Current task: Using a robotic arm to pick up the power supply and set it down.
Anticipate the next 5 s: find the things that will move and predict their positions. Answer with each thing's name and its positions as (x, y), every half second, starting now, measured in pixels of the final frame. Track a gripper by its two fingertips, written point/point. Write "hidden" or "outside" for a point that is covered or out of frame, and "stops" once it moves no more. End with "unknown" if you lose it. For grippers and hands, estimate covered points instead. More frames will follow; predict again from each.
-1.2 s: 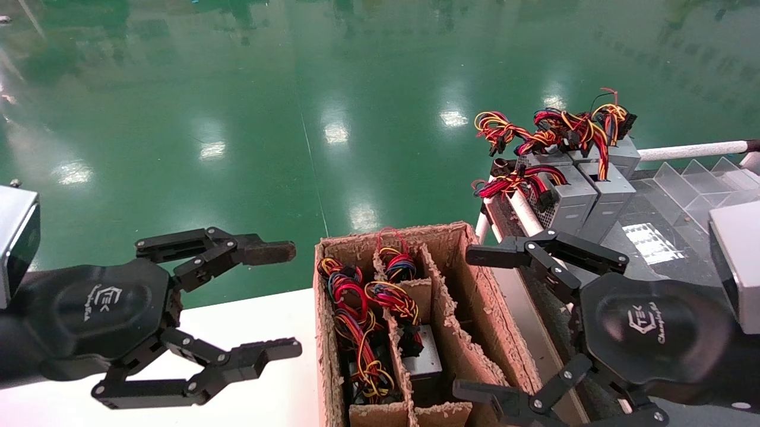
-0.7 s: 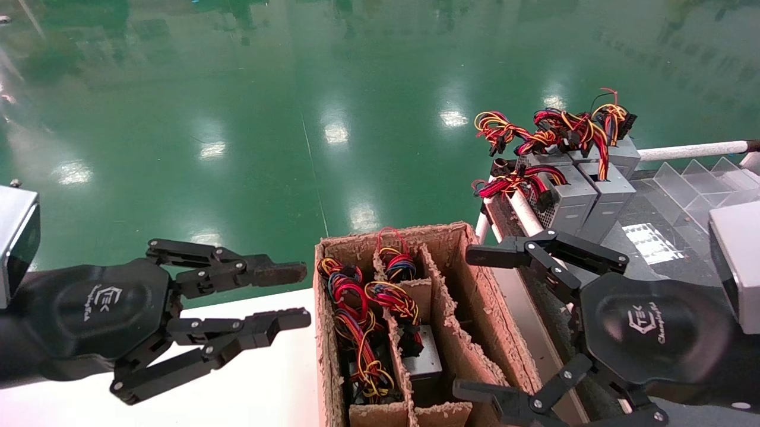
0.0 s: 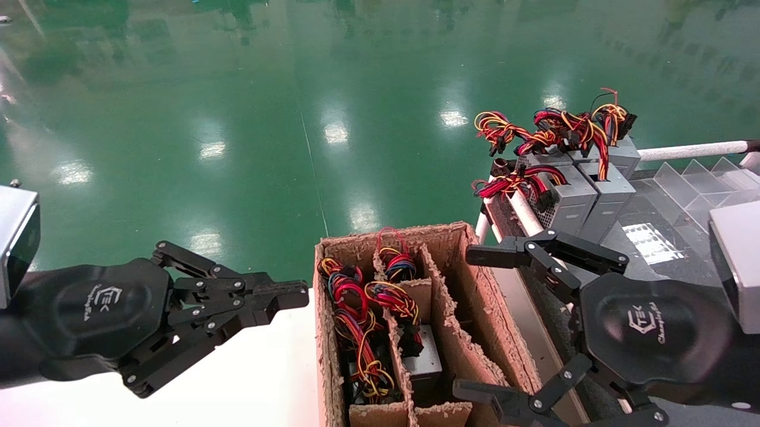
gray power supply with colored cables: (416, 352) (416, 352) (416, 352) (416, 352) (416, 352) (416, 352) (414, 347) (425, 297) (464, 225) (573, 194) (650, 217)
robot's left gripper: (310, 299)/(310, 288) (310, 298)/(310, 288) (307, 315)/(307, 273) (297, 343)/(297, 253) (286, 361)/(288, 242) stops
robot's right gripper: (458, 386)/(465, 280) (459, 380)/(466, 277) (442, 342)/(457, 272) (402, 330)/(419, 278) (390, 327)/(403, 282) (388, 325)/(394, 299) (388, 308)/(390, 301) (402, 259)/(404, 253) (468, 134)/(472, 127) (604, 88)/(609, 81) (710, 117)/(715, 111)

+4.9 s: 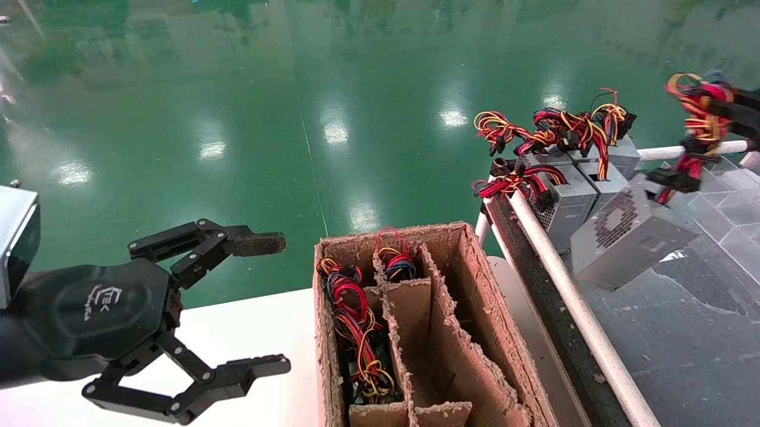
gray power supply with colored cables: (642, 217) (681, 217) (670, 203) (640, 191) (632, 191) stops
robot's right gripper: (692, 112)/(697, 105) (744, 131)/(749, 126) (701, 119)/(706, 114) (647, 105)/(651, 101) (629, 108)/(633, 103) (627, 122)/(636, 111) (630, 133)/(655, 108) (670, 79)/(720, 56) (676, 46)/(732, 23) (623, 71)/(670, 38) (548, 147)/(581, 99)

